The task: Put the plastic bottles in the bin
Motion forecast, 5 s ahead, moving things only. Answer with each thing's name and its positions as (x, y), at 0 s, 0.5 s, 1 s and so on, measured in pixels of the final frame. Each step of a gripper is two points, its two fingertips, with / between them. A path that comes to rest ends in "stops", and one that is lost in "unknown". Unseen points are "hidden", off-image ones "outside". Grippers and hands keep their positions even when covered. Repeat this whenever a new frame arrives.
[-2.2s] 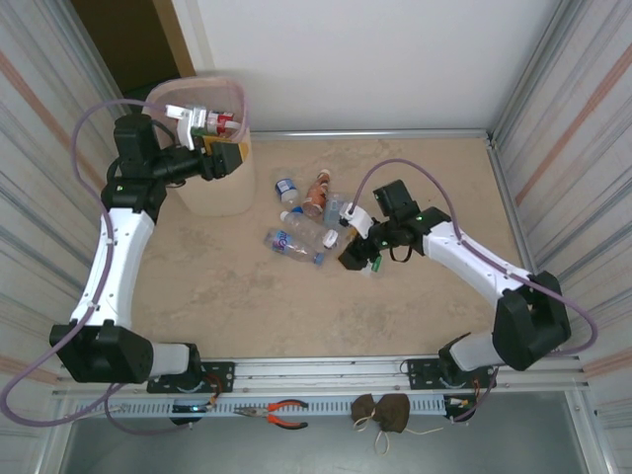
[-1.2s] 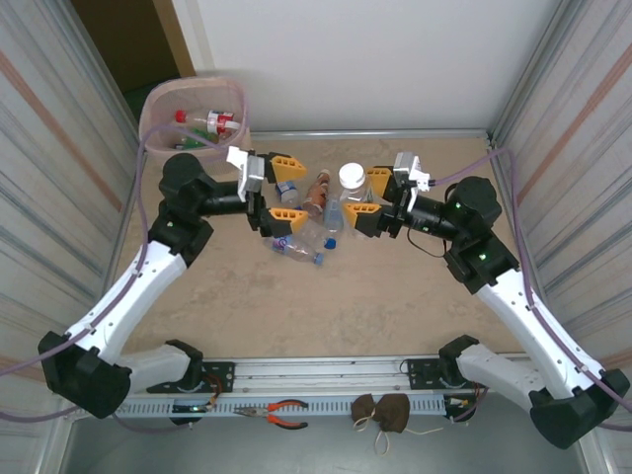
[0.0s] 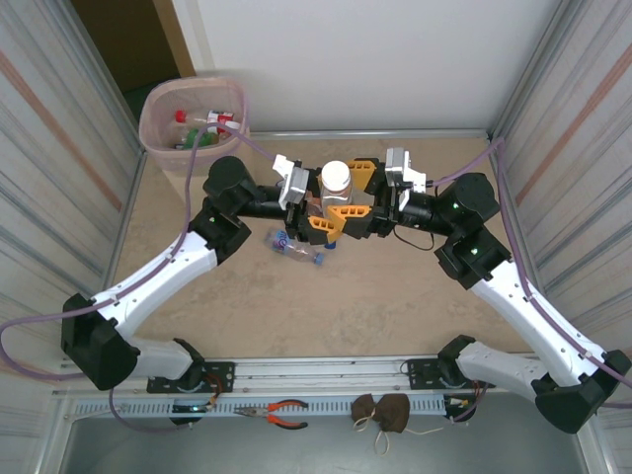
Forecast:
clear bottle with wide white cap: (337, 202) (335, 203) (338, 206) (339, 208) (328, 189) (282, 131) (206, 99) (181, 109) (180, 123) (187, 139) (189, 142)
robot's left gripper: (351, 195)/(346, 227) (351, 196)/(345, 231) (348, 198)/(341, 237) (343, 201)/(338, 231) (338, 194)/(335, 223) (269, 133)/(284, 152) (193, 112)/(215, 118) (162, 124)/(185, 126) (168, 144)/(189, 145) (162, 140)/(192, 140) (169, 127)/(194, 127)
robot's right gripper: (330, 205)/(336, 174) (330, 206)/(336, 175) (332, 209)/(338, 178) (335, 212)/(341, 180) (340, 218)/(355, 168) (353, 217)/(375, 168) stops

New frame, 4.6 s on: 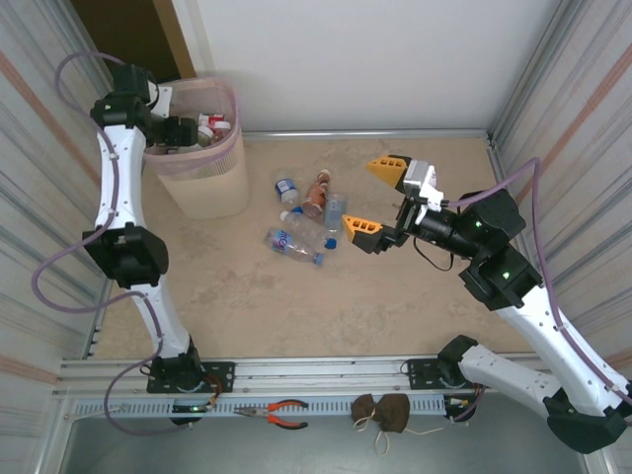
bottle with blue and pink label: (293, 246) (293, 246) (293, 246) (293, 246) (293, 246) (293, 247) (291, 247) (285, 238) (264, 199) (224, 117) (200, 99)
robot's left gripper: (161, 136)/(191, 136) (174, 126)/(198, 127) (241, 146)/(263, 154) (253, 196)/(277, 190) (257, 235)/(277, 215) (267, 249)/(280, 230) (272, 249)/(280, 235) (264, 233)/(272, 220) (246, 189)/(258, 182) (210, 94)/(225, 95) (176, 72)/(192, 74)

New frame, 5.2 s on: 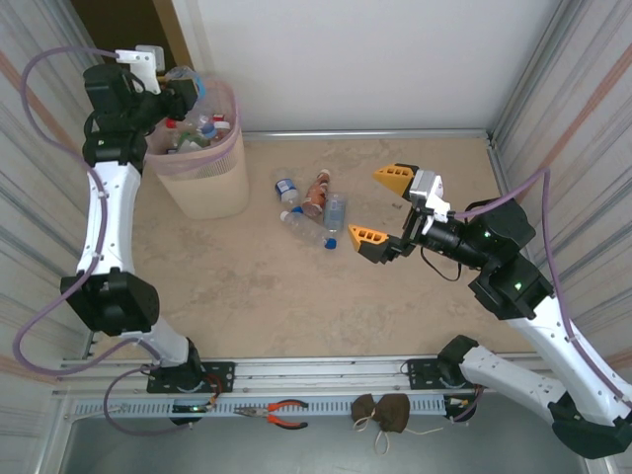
bottle with blue and pink label: (193, 100) (207, 118) (212, 137) (215, 138) (217, 139) (217, 141) hidden hidden hidden hidden hidden
robot's left gripper: (179, 80)/(193, 82) (199, 110)/(211, 112) (208, 130)/(218, 133) (198, 119)/(215, 123) (202, 99)/(208, 100) (219, 127)/(222, 127) (229, 148)/(231, 148) (216, 127)/(220, 127) (202, 106)/(207, 105) (216, 134)/(221, 134) (224, 145)/(229, 146)
robot's right gripper: (352, 224)/(374, 176) (350, 226)/(373, 178) (348, 226)/(371, 178) (348, 225)/(371, 176) (348, 226)/(371, 177) (344, 225)/(366, 177) (343, 223)/(366, 176) (336, 196)/(369, 163) (343, 188)/(374, 186) (318, 214)/(343, 209) (294, 229)/(317, 218)

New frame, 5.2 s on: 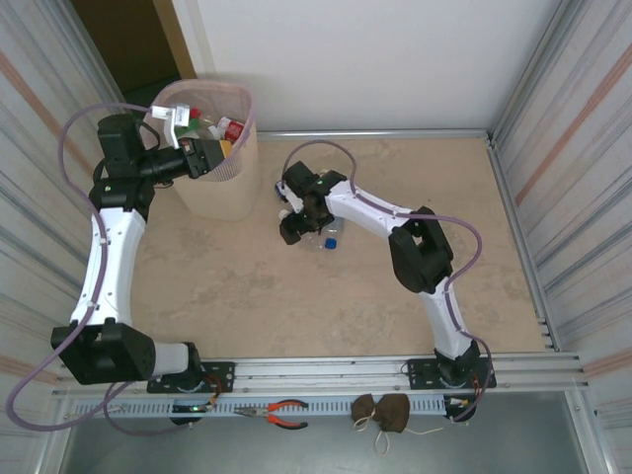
clear bottle with small white cap: (304, 231) (301, 237) (303, 237) (307, 237) (304, 203) (303, 188) (305, 186) (306, 186) (262, 151) (213, 112) (195, 101)
robot's left gripper: (226, 145)/(230, 146) (225, 147)/(230, 149) (226, 149)/(231, 150) (233, 150)/(238, 151) (245, 149)/(253, 152) (278, 140)/(288, 147) (301, 150)/(308, 157) (304, 150)/(309, 155) (273, 128)/(281, 133) (182, 79)/(191, 78) (166, 81)/(173, 77)
robot's right gripper: (291, 237)/(313, 224) (291, 248)/(312, 235) (295, 256)/(316, 245) (301, 255)/(318, 247) (298, 228)/(315, 219) (298, 220)/(312, 204) (299, 209)/(314, 193) (300, 209)/(315, 192) (307, 207)/(332, 183) (318, 210)/(343, 187) (319, 212)/(345, 188)

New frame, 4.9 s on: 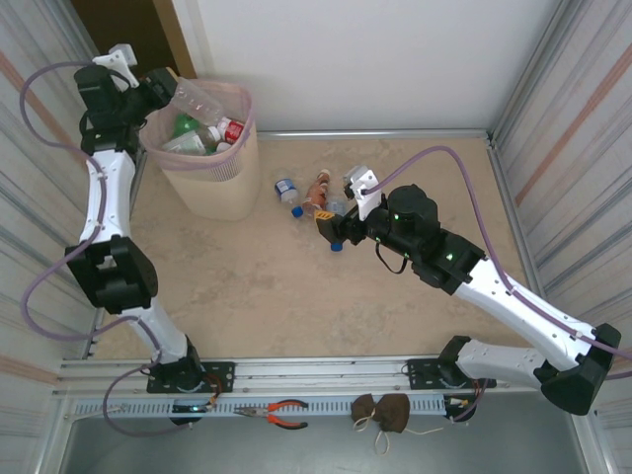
clear bottle with wide white cap: (191, 142) (193, 140) (195, 137) (199, 137) stops
clear bottle with small white cap: (194, 100) (203, 105) (212, 111) (221, 112) hidden hidden hidden hidden hidden hidden hidden
robot's left gripper: (165, 78)/(172, 74) (169, 81)/(177, 77) (191, 93)/(199, 91) (207, 100)/(214, 97) (215, 113)/(231, 110) (214, 111)/(229, 111) (209, 118)/(220, 117) (212, 135)/(222, 134) (215, 117)/(225, 116) (221, 119)/(228, 118) (218, 133)/(227, 133)
robot's right gripper: (319, 211)/(345, 188) (322, 209)/(348, 187) (322, 209)/(349, 186) (321, 210)/(347, 187) (322, 210)/(348, 187) (323, 210)/(349, 187) (324, 212)/(350, 190) (323, 213)/(349, 191) (340, 197)/(367, 188) (335, 209)/(358, 205) (330, 229)/(350, 228)

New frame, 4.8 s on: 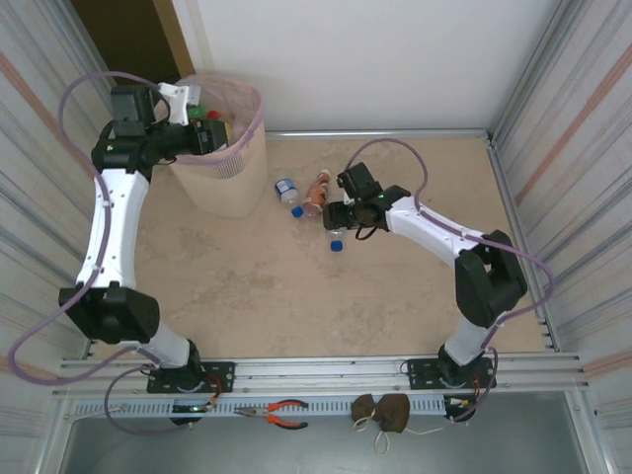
blue-capped bottle with pale blue label: (336, 221) (335, 221) (340, 216) (345, 210) (338, 169) (334, 162) (332, 161) (293, 149) (227, 129) (181, 125) (185, 130)
robot's left gripper: (221, 131)/(230, 131) (220, 139)/(229, 140) (220, 139)/(229, 139) (218, 130)/(230, 130) (267, 142)/(283, 147) (317, 164)/(336, 169) (329, 168)/(341, 171) (305, 148)/(317, 149) (207, 103)/(219, 92) (169, 130)/(178, 113) (168, 133)/(180, 107)
robot's right gripper: (330, 219)/(351, 217) (328, 237)/(345, 237) (334, 243)/(343, 243) (340, 234)/(350, 234) (332, 205)/(342, 204) (327, 200)/(337, 198) (326, 202)/(336, 198) (328, 197)/(350, 190) (339, 191)/(362, 183) stops

